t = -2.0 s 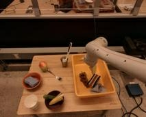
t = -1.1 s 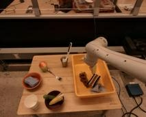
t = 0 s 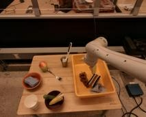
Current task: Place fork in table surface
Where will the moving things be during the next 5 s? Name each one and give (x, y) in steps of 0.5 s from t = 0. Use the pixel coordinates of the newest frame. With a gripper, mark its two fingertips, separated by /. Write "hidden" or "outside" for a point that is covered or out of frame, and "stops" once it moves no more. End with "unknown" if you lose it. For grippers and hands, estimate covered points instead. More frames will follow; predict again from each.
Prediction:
robot's right gripper: (92, 72)/(80, 61) (92, 70)/(79, 60) (83, 66)/(67, 62) (82, 65)/(66, 61) (73, 60)/(57, 64) (71, 59)/(56, 65) (62, 61)/(48, 69) (62, 61)/(49, 69) (62, 64)/(53, 75) (60, 67)/(52, 78) (58, 67)/(51, 78)

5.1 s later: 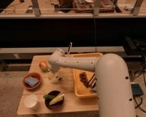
metal fork: (55, 75) (55, 75) (54, 75) (55, 74) (58, 71) (62, 68) (65, 64) (61, 63) (56, 67) (54, 73) (55, 75)
robot's right gripper: (58, 67)/(50, 78) (57, 68)/(49, 79) (55, 71)/(49, 80) (54, 74)/(51, 77) (53, 75)/(53, 76) (60, 70)/(60, 70) (66, 62)/(66, 63) (62, 62)/(62, 62) (54, 68)/(54, 68) (55, 72)/(54, 74) (56, 72)/(55, 76)

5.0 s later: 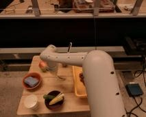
robot's right gripper: (56, 72)/(55, 76) (56, 72)/(55, 76) (56, 72)/(54, 76) (57, 69)/(53, 79) (58, 68)/(52, 80) stops

